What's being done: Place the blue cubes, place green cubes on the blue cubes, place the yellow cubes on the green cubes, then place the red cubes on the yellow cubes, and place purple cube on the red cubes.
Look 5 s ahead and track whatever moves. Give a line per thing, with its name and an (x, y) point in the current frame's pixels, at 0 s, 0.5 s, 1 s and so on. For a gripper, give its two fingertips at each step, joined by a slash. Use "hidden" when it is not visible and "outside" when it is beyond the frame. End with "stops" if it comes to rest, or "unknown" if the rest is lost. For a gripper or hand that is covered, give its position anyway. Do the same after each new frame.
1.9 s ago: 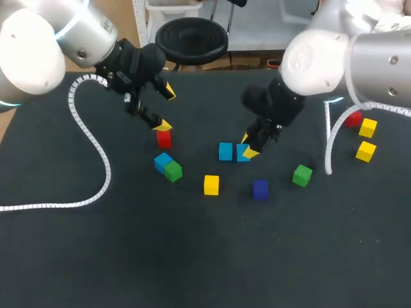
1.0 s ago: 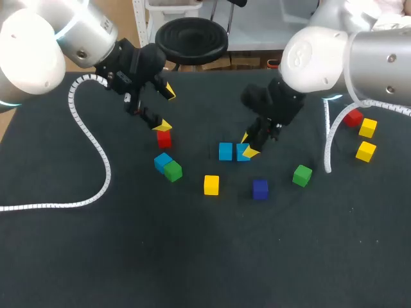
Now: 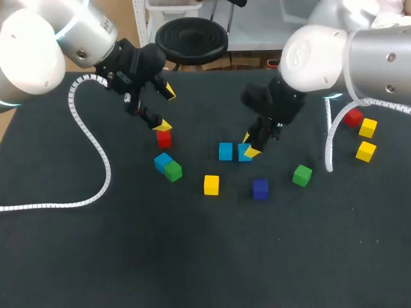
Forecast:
robot's left gripper: (171, 98)/(167, 127) (171, 98)/(167, 127) (171, 98)/(167, 127) (171, 98)/(167, 127) (171, 98)/(167, 127) (171, 98)/(167, 127) (171, 98)/(167, 127) (171, 98)/(167, 127) (171, 98)/(167, 127) (171, 98)/(167, 127) (164, 114)/(146, 143)
robot's right gripper: (248, 155)/(247, 147) (248, 156)/(246, 148) (248, 156)/(247, 148) (247, 155)/(246, 147) (247, 155)/(246, 148) (247, 161)/(245, 147) (252, 158)/(247, 135) (267, 155)/(262, 129) (284, 153)/(278, 125) stops

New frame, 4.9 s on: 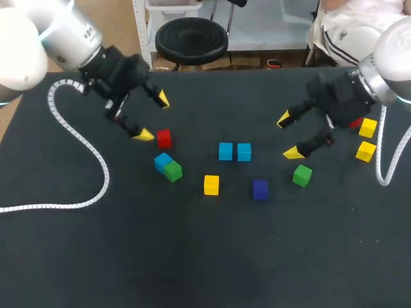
light blue cube: (163, 163) (163, 163) (163, 163) (163, 163) (163, 163) (163, 163) (163, 163) (157, 172) (149, 183) (144, 186) (141, 187)
robot's left gripper: (165, 107)/(151, 137) (167, 120)/(142, 146) (169, 120)/(143, 143) (167, 139)/(139, 160) (167, 141)/(140, 165) (174, 152)/(145, 171) (168, 157)/(149, 169) (157, 158)/(149, 164) (141, 178)/(137, 186) (130, 189)/(128, 199) (130, 172)/(122, 198)

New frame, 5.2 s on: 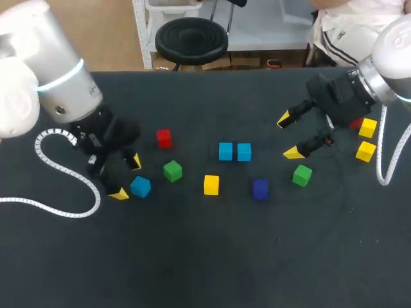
light blue cube: (141, 187) (141, 187) (142, 181) (145, 171) (158, 156) (174, 145) (177, 142) (177, 142) (182, 143) (187, 142) (190, 142)
robot's left gripper: (136, 169)/(124, 197) (143, 167)/(128, 194) (144, 176)/(135, 191) (142, 170)/(138, 179) (158, 152)/(153, 162) (176, 138)/(170, 147) (177, 137)/(171, 146) (176, 137)/(171, 147) (180, 139)/(178, 148) (185, 139)/(182, 147) (188, 137)/(187, 146)

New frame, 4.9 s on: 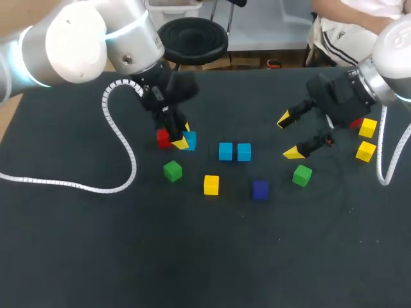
light blue cube: (189, 141) (197, 146) (201, 150) (205, 154) (206, 154) (207, 154) (207, 153) stops
robot's left gripper: (187, 137)/(185, 146) (195, 142)/(195, 150) (198, 154)/(199, 162) (201, 152)/(203, 160) (204, 152)/(205, 160) (204, 151)/(205, 159) (203, 151)/(204, 159) (205, 152)/(206, 160) (203, 148)/(204, 156) stops

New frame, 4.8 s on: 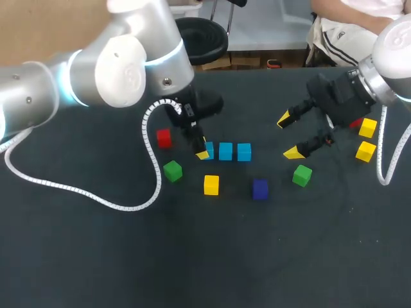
robot's left gripper: (203, 148)/(204, 156) (202, 142)/(205, 161) (201, 144)/(203, 156) (201, 147)/(202, 155) (201, 149)/(201, 157) (202, 148)/(202, 156) (201, 146)/(201, 155) (201, 146)/(201, 155) (201, 135)/(202, 158) (210, 132)/(200, 155) (197, 132)/(189, 154)

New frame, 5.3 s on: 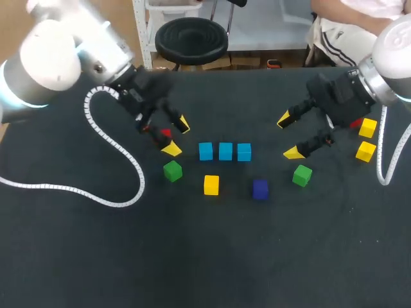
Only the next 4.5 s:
green cube: (302, 176) (302, 176) (302, 176) (302, 176) (302, 176) (302, 176) (302, 176) (301, 174) (293, 163) (281, 149)
robot's left gripper: (186, 131)/(178, 152) (184, 127)/(177, 148) (183, 119)/(179, 142) (176, 112)/(172, 136) stops
robot's right gripper: (286, 155)/(281, 126) (286, 155)/(281, 126) (286, 155)/(281, 126) (286, 155)/(281, 126) (308, 173)/(293, 146) (324, 181)/(297, 154) (318, 182)/(290, 157) (305, 178)/(292, 167) (296, 167)/(289, 158) (281, 149)/(277, 140)

